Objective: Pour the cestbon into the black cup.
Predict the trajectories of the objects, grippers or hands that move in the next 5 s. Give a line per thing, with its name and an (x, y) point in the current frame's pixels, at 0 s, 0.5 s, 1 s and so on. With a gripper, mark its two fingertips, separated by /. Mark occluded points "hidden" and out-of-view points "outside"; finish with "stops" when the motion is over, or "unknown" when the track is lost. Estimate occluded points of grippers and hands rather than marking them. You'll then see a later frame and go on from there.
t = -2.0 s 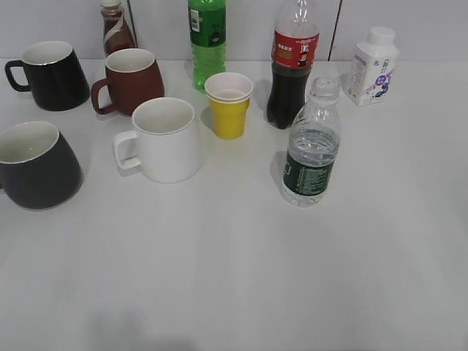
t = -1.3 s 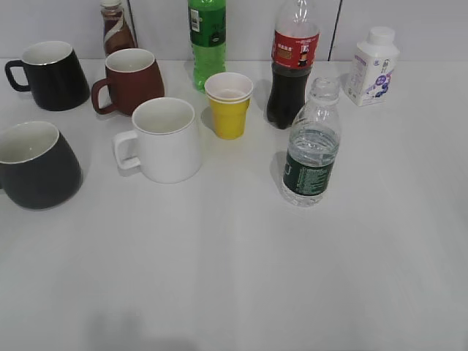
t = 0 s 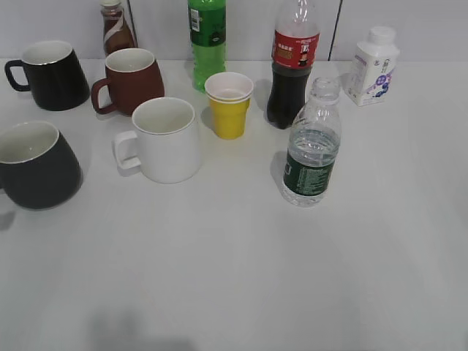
dark grey mug: (37, 165) (37, 165) (37, 164) (39, 163) (49, 162) (50, 162) (49, 160) (49, 160) (48, 160) (44, 153) (37, 134)
robot's left gripper: outside outside outside outside/(1, 160) outside/(18, 161) outside/(14, 157) outside/(7, 151) outside/(20, 158) (10, 145)/(15, 147) (2, 130)/(5, 131) outside

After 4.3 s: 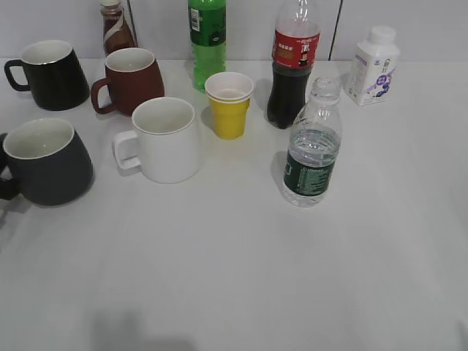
dark grey mug: (47, 161) (40, 142) (34, 124) (27, 105) (30, 107) (30, 107) (42, 123) (87, 167) (135, 196) (150, 195) (159, 195)
clear water bottle with green label: (312, 145) (312, 145) (312, 145) (312, 145) (312, 145) (312, 145) (308, 145) (286, 128) (254, 93) (236, 76) (224, 63)
robot's left gripper: (12, 144)/(15, 145) outside outside outside outside outside outside (62, 126)/(65, 128) (114, 137)/(116, 139) (129, 150)/(132, 152) (131, 151)/(134, 154)
robot's right gripper: outside outside outside (432, 174)/(463, 163) (366, 204)/(400, 191) (318, 176)/(365, 158) (282, 161)/(324, 149) (257, 167)/(281, 146) (222, 116)/(233, 79) (222, 104)/(221, 64) (226, 58)/(224, 15)

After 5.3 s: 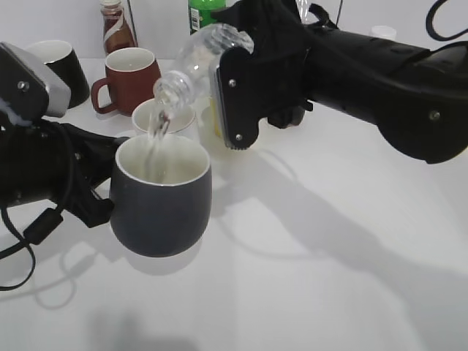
dark grey mug: (159, 195) (159, 194) (158, 193) (132, 154) (88, 115) (63, 127) (52, 139) (56, 144) stops
clear water bottle with green label: (222, 57) (219, 57) (223, 58) (252, 53) (291, 46) (324, 70) (341, 82) (341, 82) (339, 93) (334, 116) (330, 136)
robot's left gripper: (131, 151)/(134, 154) (129, 148)/(132, 151) (128, 149)/(131, 151) (124, 132)/(127, 134) outside/(3, 69) outside (15, 133)/(18, 133) (10, 139)/(27, 141) outside/(5, 145) outside outside
robot's right gripper: (228, 57)/(222, 15) (228, 49)/(219, 8) (227, 63)/(222, 21) (211, 73)/(237, 46) (303, 86)/(333, 78) (307, 106)/(335, 96) (307, 106)/(335, 96) (307, 106)/(335, 96) (312, 125)/(340, 116) (300, 138)/(340, 124) (327, 67)/(378, 48)

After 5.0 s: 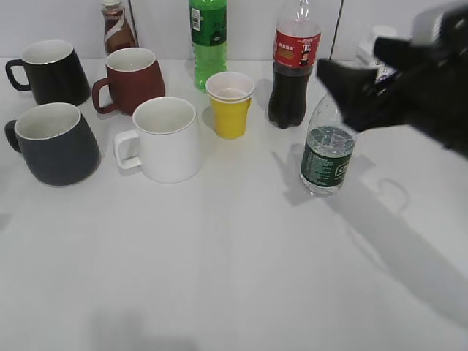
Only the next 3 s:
robot's right gripper: (321, 72)/(371, 54) outside outside stops

